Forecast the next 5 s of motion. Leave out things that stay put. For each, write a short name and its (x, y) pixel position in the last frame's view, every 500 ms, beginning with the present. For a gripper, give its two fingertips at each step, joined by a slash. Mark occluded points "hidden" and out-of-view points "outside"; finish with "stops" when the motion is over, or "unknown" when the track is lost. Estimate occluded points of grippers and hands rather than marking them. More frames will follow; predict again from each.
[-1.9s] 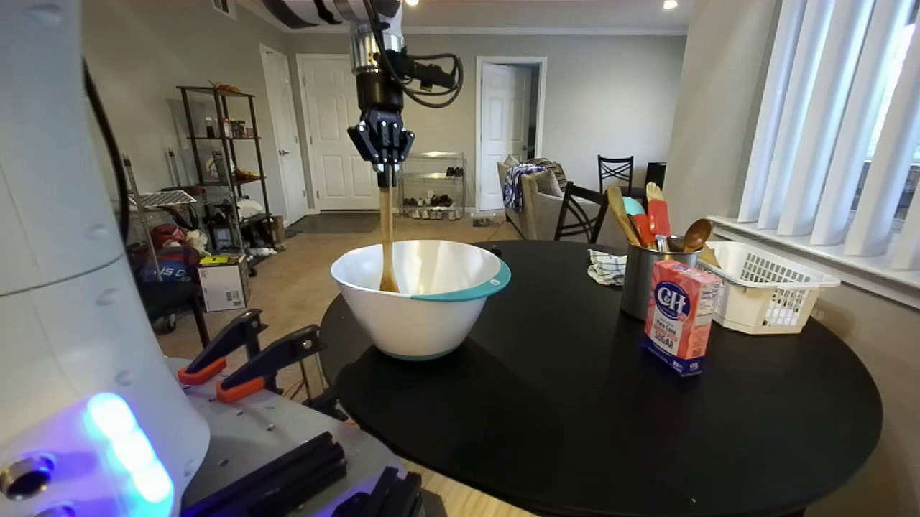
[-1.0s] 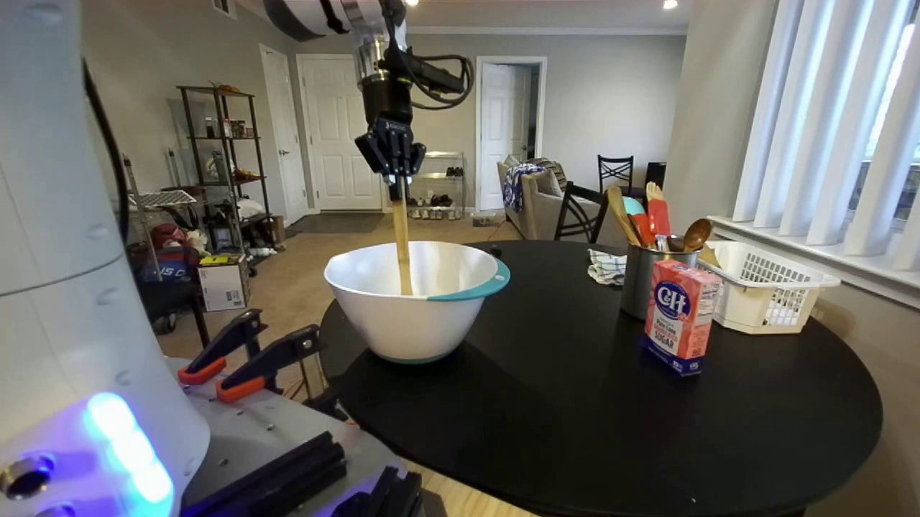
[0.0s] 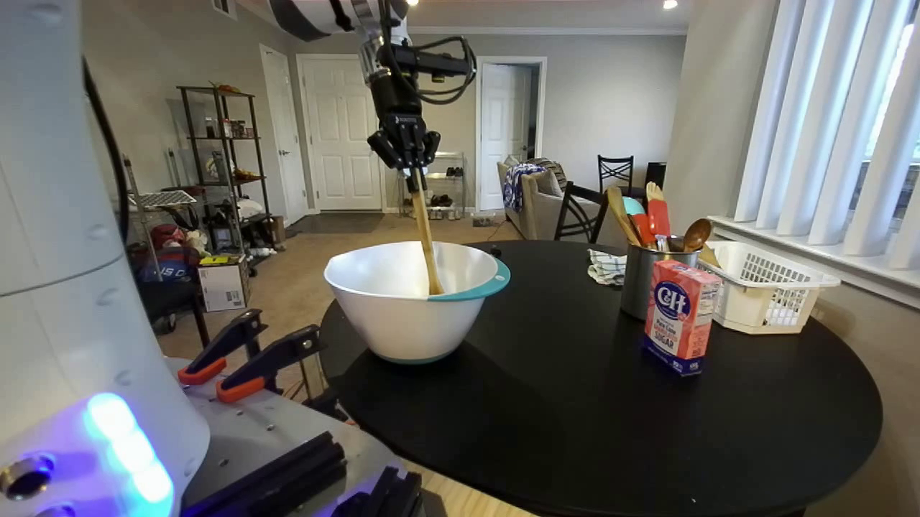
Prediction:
wooden spoon: (427, 248) (427, 248) (408, 249) (396, 254) (398, 260) (418, 256) (421, 252) (413, 249) (404, 248) (399, 255) (410, 256)
gripper: (421, 191)/(416, 192) (422, 192)/(416, 193) (406, 192)/(401, 193) (399, 196)/(394, 197) (399, 202)/(394, 202) (420, 198)/(415, 199) (425, 191)/(420, 192) (419, 188)/(414, 189) (406, 191)/(401, 192) (400, 198)/(394, 198) (411, 198)/(406, 197)

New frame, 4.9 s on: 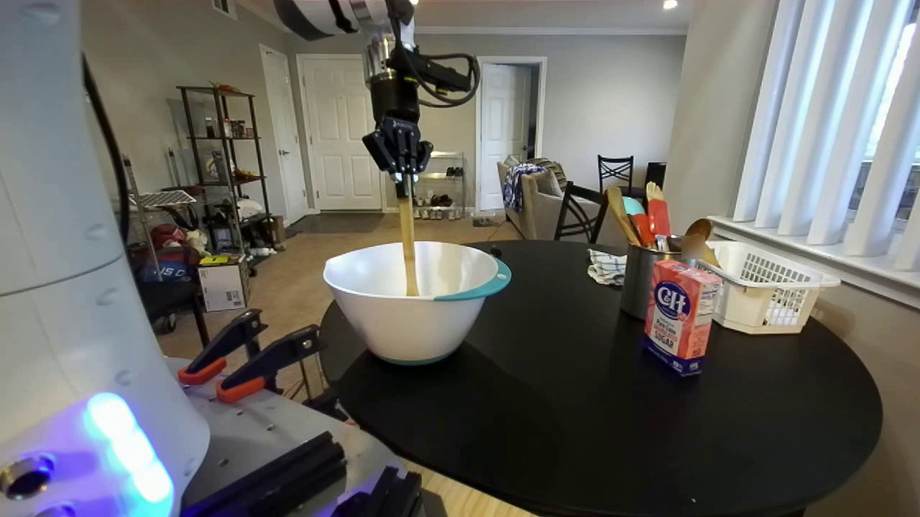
wooden spoon: (408, 257) (419, 252) (425, 249) (406, 251) (386, 255) (388, 257) (408, 255) (430, 252) (433, 251) (422, 251) (410, 252)
gripper: (410, 198)/(405, 198) (418, 194)/(413, 195) (423, 192)/(418, 193) (408, 196)/(403, 196) (395, 200)/(389, 199) (398, 200)/(392, 199) (414, 200)/(408, 200) (431, 194)/(426, 195) (432, 195)/(427, 196) (422, 194)/(416, 195) (413, 194)/(408, 194)

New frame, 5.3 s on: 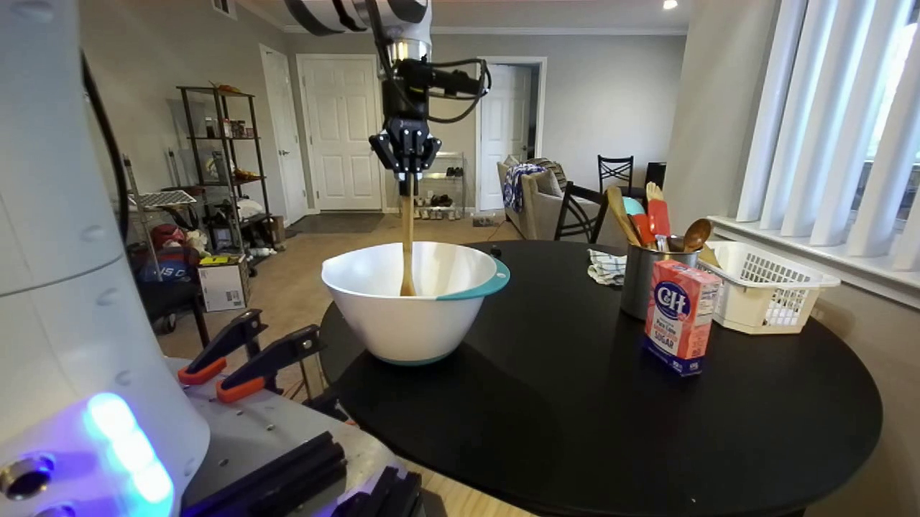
wooden spoon: (407, 253) (405, 255) (413, 255) (420, 250) (395, 247) (383, 254) (399, 256) (403, 251) (404, 249) (400, 247) (384, 250)
gripper: (412, 196)/(406, 196) (405, 200)/(400, 200) (419, 199)/(414, 199) (426, 192)/(421, 193) (401, 191)/(395, 191) (391, 197)/(386, 197) (401, 197)/(395, 198) (402, 193)/(396, 193) (403, 189)/(398, 190) (399, 188)/(393, 189) (385, 193)/(379, 193)

